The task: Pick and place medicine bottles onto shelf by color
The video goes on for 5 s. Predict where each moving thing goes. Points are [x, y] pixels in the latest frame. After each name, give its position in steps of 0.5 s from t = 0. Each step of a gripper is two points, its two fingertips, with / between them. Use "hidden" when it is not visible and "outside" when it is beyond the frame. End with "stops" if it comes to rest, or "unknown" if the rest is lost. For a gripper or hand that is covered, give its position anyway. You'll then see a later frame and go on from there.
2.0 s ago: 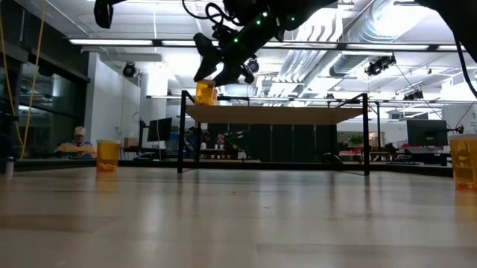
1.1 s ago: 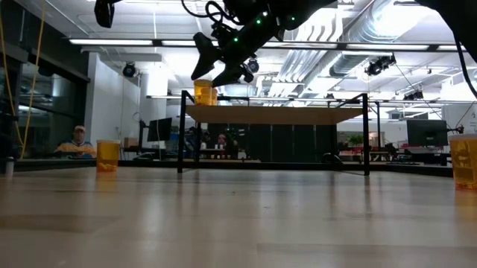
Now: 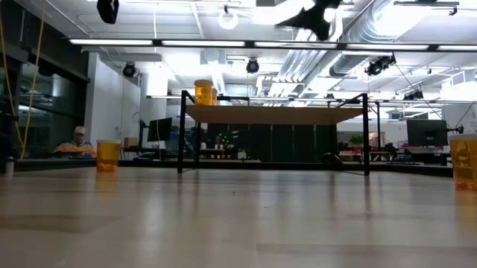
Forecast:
orange medicine bottle: [467, 162] [467, 162] [467, 162] [467, 162] [467, 162] [467, 162] [432, 142] [343, 92] [254, 42] [239, 48] [225, 40]
robot's left gripper: outside outside outside outside outside outside outside outside [155, 1]/[155, 1] [181, 23]/[181, 23] [212, 32]/[212, 32]
robot's right gripper: outside/[276, 23] outside [425, 60]/[421, 75] [463, 115]/[472, 121] [470, 127]/[467, 132] outside outside [342, 47]/[344, 56] [256, 39]/[264, 43] [248, 48]/[254, 56] [229, 28]/[235, 40]

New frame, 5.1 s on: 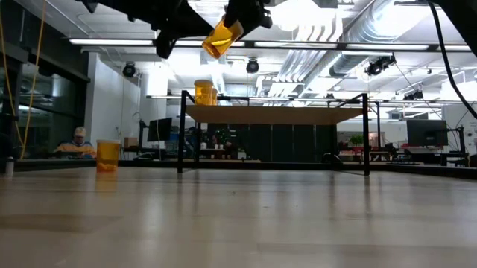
orange medicine bottle: [222, 38] [225, 36] [227, 44] [227, 66] [228, 88] [216, 94] [217, 99] [216, 100] stops
robot's left gripper: [214, 33]/[214, 33] [215, 36]/[215, 36] [198, 41]/[198, 41] outside outside outside stops
robot's right gripper: [227, 27]/[234, 39] [224, 29]/[231, 39] [222, 29]/[229, 37] [218, 53]/[226, 59] [221, 80]/[229, 84] [209, 84]/[216, 89] [209, 92]/[216, 97] [208, 94]/[215, 97] [206, 93]/[215, 97] [213, 90]/[223, 94] [214, 73]/[223, 79]

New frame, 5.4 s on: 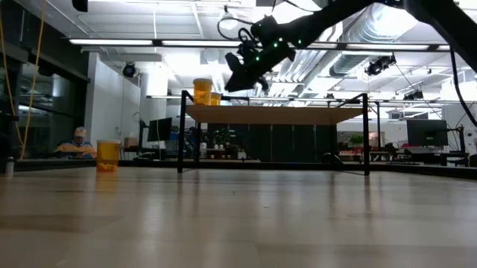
robot's right gripper: [225, 88]/[227, 89] [220, 101]/[220, 101] [216, 99]/[216, 99] [214, 100]/[214, 100] [218, 98]/[218, 98] [220, 94]/[220, 94] [216, 94]/[216, 94] [210, 89]/[210, 89] [208, 87]/[208, 87] [231, 90]/[231, 90] [260, 66]/[260, 66]

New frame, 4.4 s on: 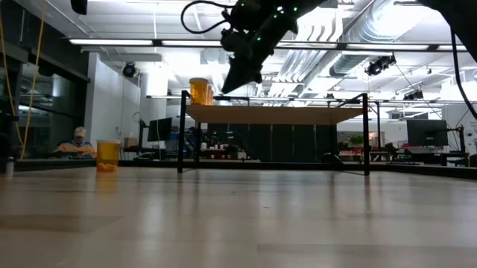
orange medicine bottle: hidden hidden hidden hidden hidden hidden hidden [413, 96] [327, 57] [277, 42] [261, 69]
robot's right gripper: [224, 92]/[224, 92] [251, 68]/[251, 68] [277, 21]/[277, 21] [390, 69]/[394, 77] outside outside outside [378, 52]/[395, 65] [293, 16]/[304, 30] [273, 36]/[284, 44] [257, 64]/[269, 68]

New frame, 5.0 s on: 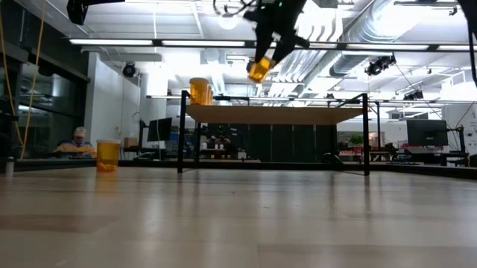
orange medicine bottle: [261, 69] [262, 64] [244, 34] [234, 16] [236, 14] [239, 36] [238, 92] [233, 96] [227, 99] [222, 100] [221, 100]
robot's left gripper: outside [136, 4]/[136, 4] [190, 27]/[190, 27] [220, 14]/[220, 14] [223, 15]/[223, 15] [189, 10]/[189, 10] outside outside stops
robot's right gripper: [257, 64]/[269, 68] [260, 56]/[268, 65] [247, 18]/[253, 34] [234, 4]/[240, 23] [228, 0]/[234, 19] [231, 28]/[240, 36] [231, 86]/[242, 89] [223, 90]/[234, 93] [220, 95]/[231, 98] [218, 96]/[232, 100] [220, 92]/[233, 97]

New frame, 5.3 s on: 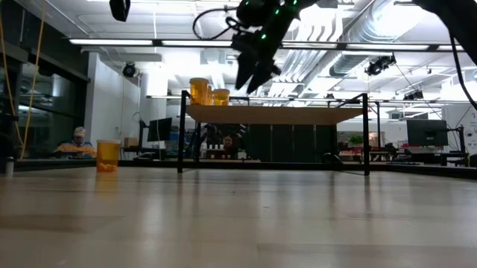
robot's left gripper: outside outside outside outside outside outside [143, 13]/outside [114, 103]/[122, 100] [110, 133]/[124, 132] [104, 144]/[118, 145] [107, 148]/[119, 149]
robot's right gripper: [237, 89]/[247, 93] [274, 43]/[284, 55] outside outside outside outside outside outside/[291, 1] outside/[292, 5] outside/[293, 9] outside/[293, 10]

